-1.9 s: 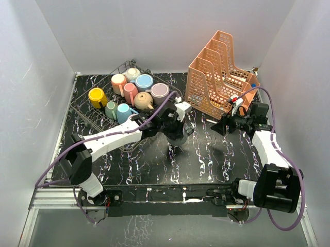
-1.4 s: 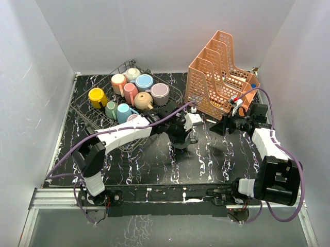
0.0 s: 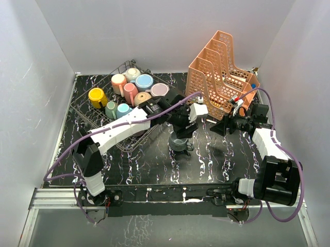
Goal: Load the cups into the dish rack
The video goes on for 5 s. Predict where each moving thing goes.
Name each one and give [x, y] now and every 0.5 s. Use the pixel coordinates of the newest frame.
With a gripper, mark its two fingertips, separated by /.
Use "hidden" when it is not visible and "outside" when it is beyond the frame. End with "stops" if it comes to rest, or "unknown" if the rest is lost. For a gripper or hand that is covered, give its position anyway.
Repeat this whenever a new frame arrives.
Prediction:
grey-green mug: [179, 142] [179, 142] [179, 142] [179, 142] [179, 139] [178, 136] [171, 132] [169, 127] [175, 112] [180, 93] [183, 90]
robot's left gripper: [189, 127]/[191, 138] [170, 133]/[180, 139] [167, 131]/[174, 133] [167, 131]/[172, 133] [170, 135]/[171, 135] [168, 135]/[169, 135] [158, 129]/[159, 130] [162, 120]/[163, 121] [166, 103]/[167, 104] [170, 82]/[171, 83] [173, 78]/[174, 79]
robot's right gripper: [210, 128]/[216, 123] [209, 130]/[213, 125] [209, 130]/[213, 125] [209, 130]/[213, 125] [209, 130]/[213, 125] [208, 130]/[212, 125] [209, 131]/[211, 121] [205, 134]/[204, 123] [195, 140]/[195, 129] [186, 129]/[186, 124] [186, 111]/[184, 109]

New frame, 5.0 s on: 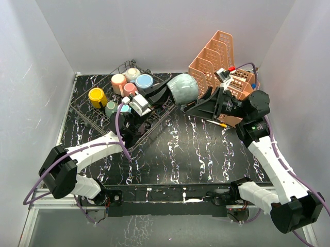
grey-green mug: [183, 90] [184, 91] [184, 91] [184, 92] [184, 95] [182, 99] [170, 99] [142, 105] [117, 118] [113, 119] [112, 122]
robot's left gripper: [173, 78]/[174, 80] [175, 80]/[176, 81] [175, 80]/[176, 81] [175, 81]/[176, 82] [161, 87]/[169, 94] [143, 95]/[157, 105] [126, 99]/[145, 104] [108, 105]/[125, 110] [99, 110]/[114, 115] [99, 111]/[114, 117] [101, 113]/[116, 118]
robot's right gripper: [186, 111]/[184, 108] [184, 105]/[183, 106] [183, 105]/[183, 107] [182, 108]/[182, 109] [183, 111]/[183, 112] [183, 115]/[183, 115] [174, 113]/[174, 112] [148, 117]/[150, 116] [126, 127]/[127, 126] [123, 127]/[125, 125] [121, 131]/[123, 129]

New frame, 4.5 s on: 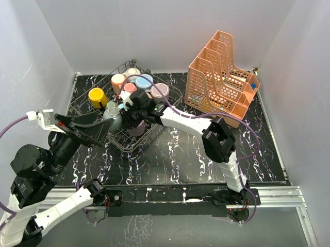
grey-green mug: [113, 119] [112, 122] [111, 125] [111, 127] [112, 129] stops
robot's left gripper: [99, 111]/[114, 117] [101, 113]/[116, 118] [100, 114]/[115, 119] [101, 115]/[115, 120] [101, 115]/[115, 120] [102, 115]/[115, 120] [106, 113]/[117, 120] [123, 110]/[137, 116] [132, 110]/[150, 110] [120, 65]/[138, 62] [110, 54]/[126, 57]
robot's right gripper: [123, 127]/[125, 126] [121, 131]/[123, 129] [121, 132]/[123, 130] [120, 134]/[122, 133] [121, 138]/[123, 136] [114, 142]/[121, 135] [110, 137]/[112, 125] [154, 108]/[157, 97] [199, 103]/[211, 90] [214, 61]/[236, 46] [224, 47]/[249, 35]

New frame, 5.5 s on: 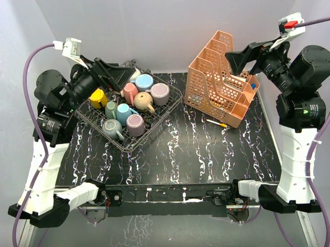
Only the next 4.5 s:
robot's left gripper: [119, 65]/[134, 67] [120, 68]/[135, 71] [123, 70]/[137, 73] [124, 72]/[138, 75] [125, 72]/[139, 76] [125, 73]/[139, 76] [126, 73]/[140, 76] stops
robot's right gripper: [227, 52]/[250, 45] [228, 54]/[252, 48] [228, 55]/[251, 49] [229, 56]/[252, 50] [230, 57]/[253, 52] [230, 57]/[253, 52] [230, 58]/[253, 53] [230, 59]/[253, 54] stops

